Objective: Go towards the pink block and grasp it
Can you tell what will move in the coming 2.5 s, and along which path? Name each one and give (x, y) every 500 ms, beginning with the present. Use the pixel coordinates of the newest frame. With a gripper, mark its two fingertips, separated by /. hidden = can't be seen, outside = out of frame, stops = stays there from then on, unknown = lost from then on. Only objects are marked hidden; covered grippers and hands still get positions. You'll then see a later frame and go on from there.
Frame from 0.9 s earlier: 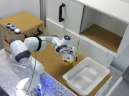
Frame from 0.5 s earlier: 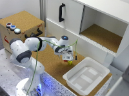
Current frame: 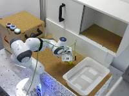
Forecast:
gripper: (68, 57)/(60, 57) (68, 57)/(61, 57) (67, 57)/(64, 57) (67, 57)/(65, 57) (68, 53)/(66, 53) (70, 48)/(67, 48)

